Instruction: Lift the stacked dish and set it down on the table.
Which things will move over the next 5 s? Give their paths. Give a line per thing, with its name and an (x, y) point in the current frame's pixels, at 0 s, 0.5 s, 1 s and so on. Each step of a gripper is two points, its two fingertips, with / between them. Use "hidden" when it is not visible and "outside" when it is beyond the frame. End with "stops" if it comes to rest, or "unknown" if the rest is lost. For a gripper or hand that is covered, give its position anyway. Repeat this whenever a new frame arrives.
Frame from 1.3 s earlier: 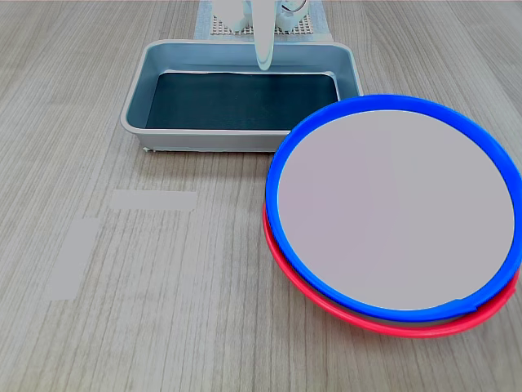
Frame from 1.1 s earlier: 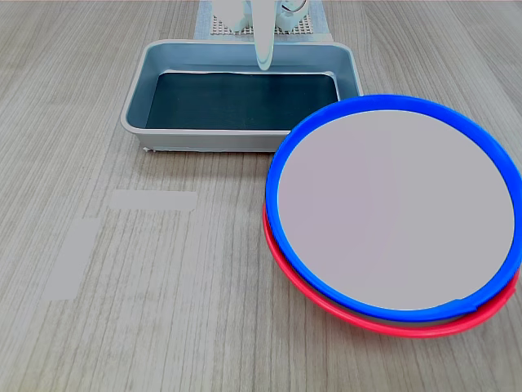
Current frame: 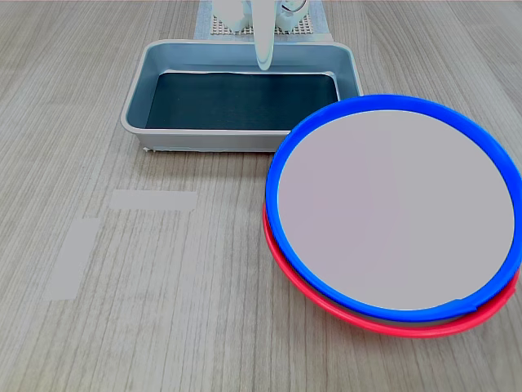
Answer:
white bowl with blue rim: (396, 208) (396, 208) (396, 208) (400, 207) (407, 201) (419, 162) (218, 136) (108, 182) (109, 227) stops
white robot gripper: (264, 69)/(264, 63) (279, 52)/(282, 46) (313, 79)/(349, 71) (329, 110)/(361, 108) (336, 132)/(351, 136) (332, 100)/(349, 103) (219, 68)/(215, 71) (140, 107)/(127, 110) (137, 149)/(124, 155) outside outside

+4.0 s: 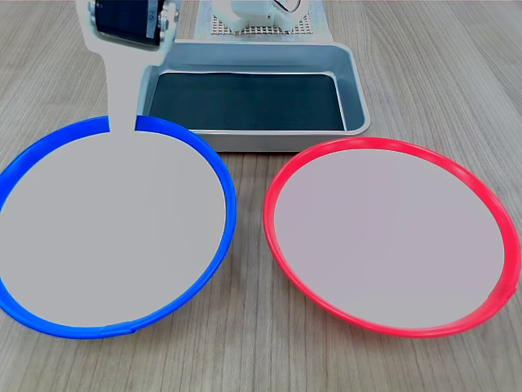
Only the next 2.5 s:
white robot gripper: (137, 149)/(124, 155) outside outside outside outside (252, 69)/(249, 63)

